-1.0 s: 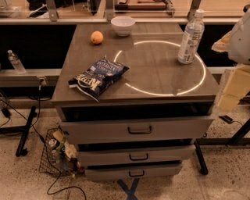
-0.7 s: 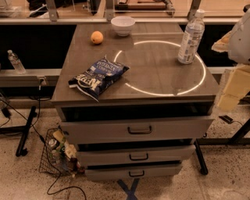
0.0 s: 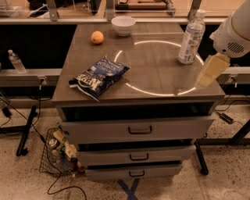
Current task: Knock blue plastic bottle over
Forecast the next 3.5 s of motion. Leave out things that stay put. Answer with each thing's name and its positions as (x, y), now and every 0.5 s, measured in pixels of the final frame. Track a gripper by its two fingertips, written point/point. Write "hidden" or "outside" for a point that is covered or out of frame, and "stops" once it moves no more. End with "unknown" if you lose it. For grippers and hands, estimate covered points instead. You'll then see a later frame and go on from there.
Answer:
clear plastic bottle with blue and white label: (191, 39) (191, 39) (191, 39) (187, 40) (175, 41) (163, 54) (158, 59) (158, 59)
robot gripper with yellow fingers: (201, 88)/(196, 86) (193, 76)/(188, 73) (184, 64)/(181, 61) (174, 56)/(171, 53) (159, 56)/(156, 54) (144, 59)/(141, 57) (139, 59)/(136, 57) (166, 42)/(161, 40)

